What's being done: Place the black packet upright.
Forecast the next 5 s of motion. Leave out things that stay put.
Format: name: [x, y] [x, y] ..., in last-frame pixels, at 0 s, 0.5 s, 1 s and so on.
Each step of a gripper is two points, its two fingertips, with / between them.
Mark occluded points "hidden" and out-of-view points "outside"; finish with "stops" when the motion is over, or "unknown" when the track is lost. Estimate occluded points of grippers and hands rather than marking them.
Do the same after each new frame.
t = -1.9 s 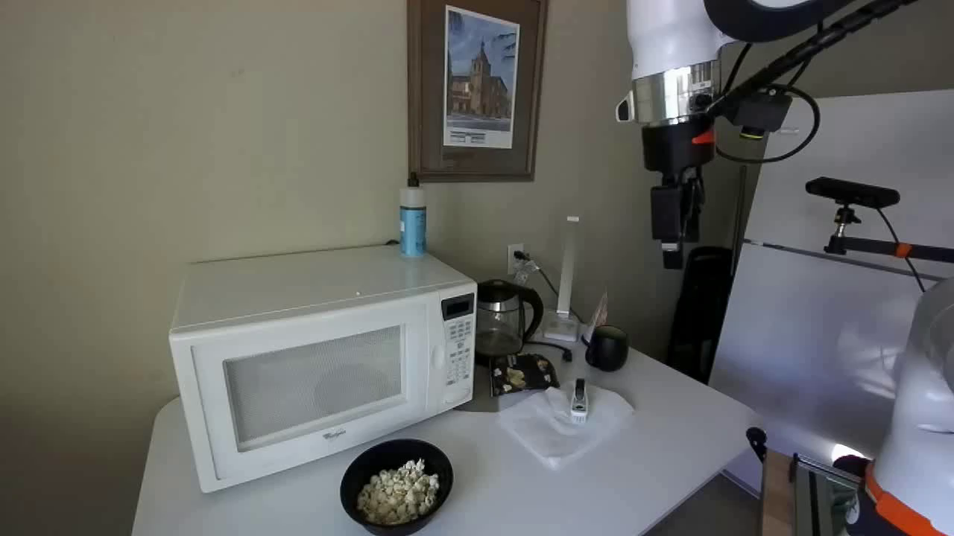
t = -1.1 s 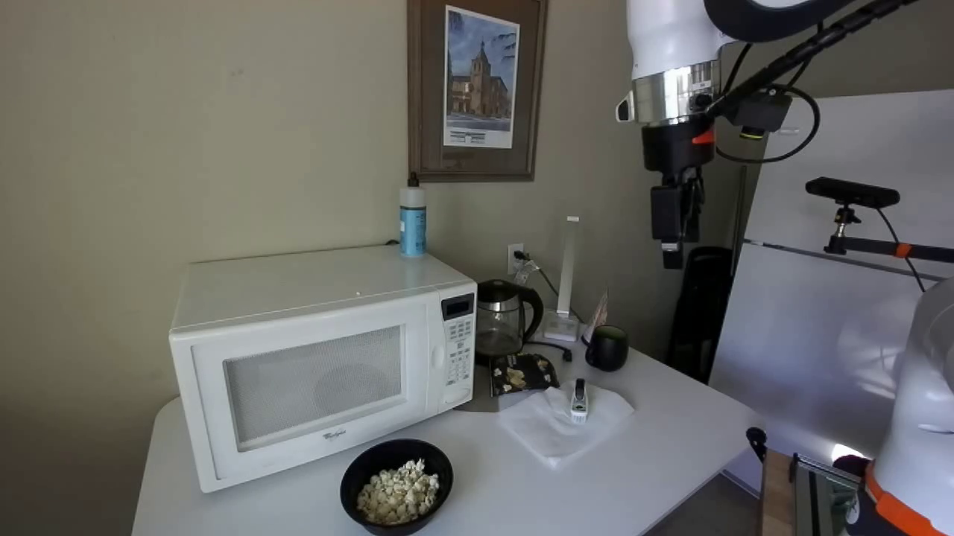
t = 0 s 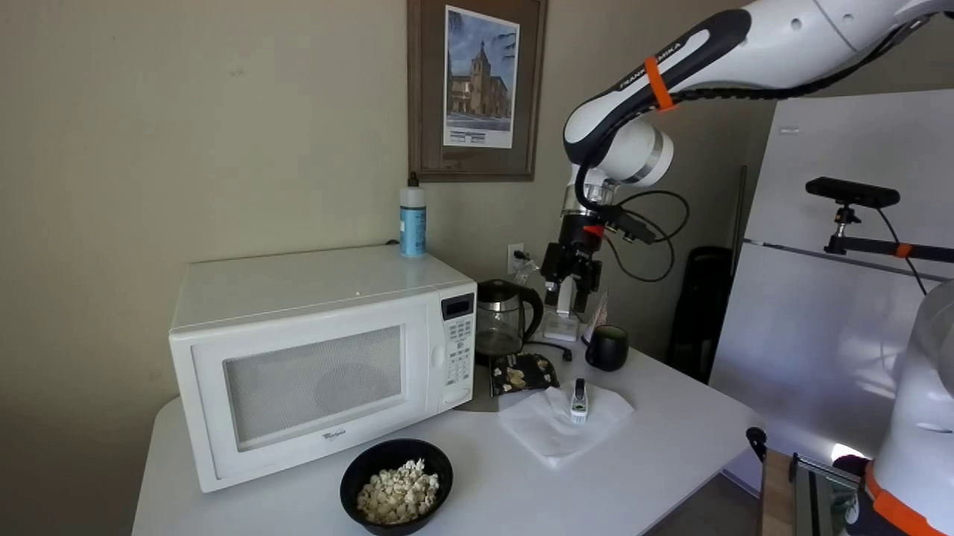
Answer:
black printed packet: [523, 374] [523, 374] [523, 374] [523, 374] [523, 374] [523, 374] [521, 373] [519, 372] [514, 373] [509, 374] [504, 373]
gripper: [579, 314]/[554, 309] [551, 310]/[527, 302] [565, 312]/[541, 305] [561, 313]/[537, 306] [560, 336]/[535, 327] [563, 359]/[538, 350] [557, 372]/[533, 360] [551, 367]/[528, 353] [545, 369]/[526, 356] [540, 371]/[524, 359] [530, 370]/[516, 357]

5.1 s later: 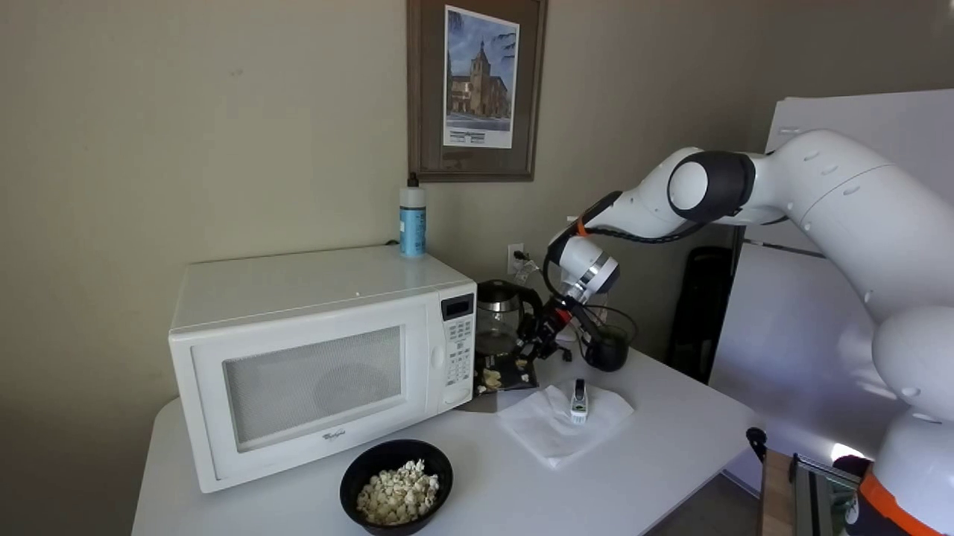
black printed packet: [502, 372] [502, 366] [499, 356] [502, 346] [505, 337] [509, 331] [520, 339] [522, 348] [511, 347] [509, 348] [525, 352]
gripper: [526, 368]/[516, 358] [518, 357]/[518, 357] [512, 348]/[512, 348] [510, 332]/[509, 332] [516, 325]/[515, 325] [515, 322]/[515, 322] [531, 332]/[531, 333] [529, 337]/[529, 338] [511, 336]/[511, 337] [518, 343]/[518, 344] [532, 335]/[532, 335]

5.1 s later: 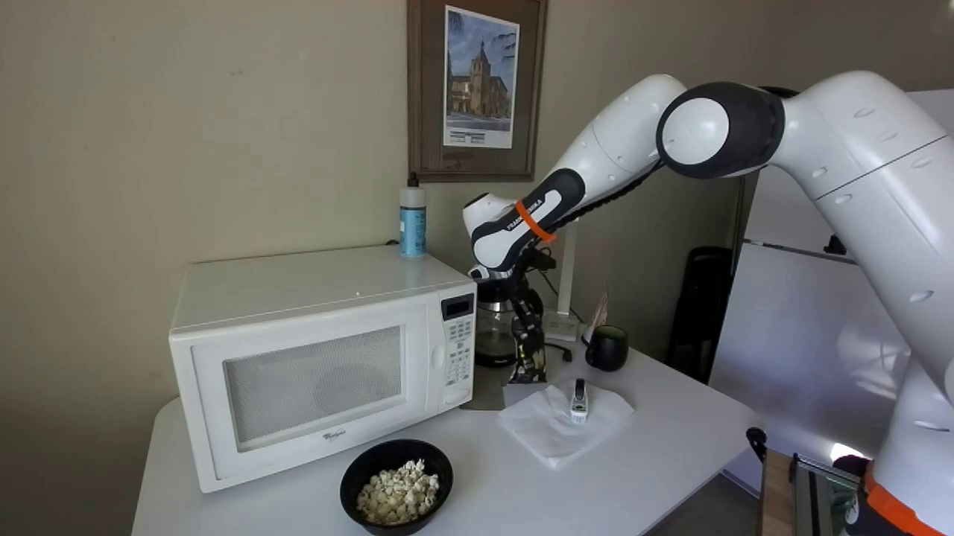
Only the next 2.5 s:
gripper: [534, 335]/[534, 335] [532, 345]/[532, 345] [521, 339]/[526, 347] [510, 311]/[511, 324] [528, 283]/[516, 292] [548, 267]/[530, 272]

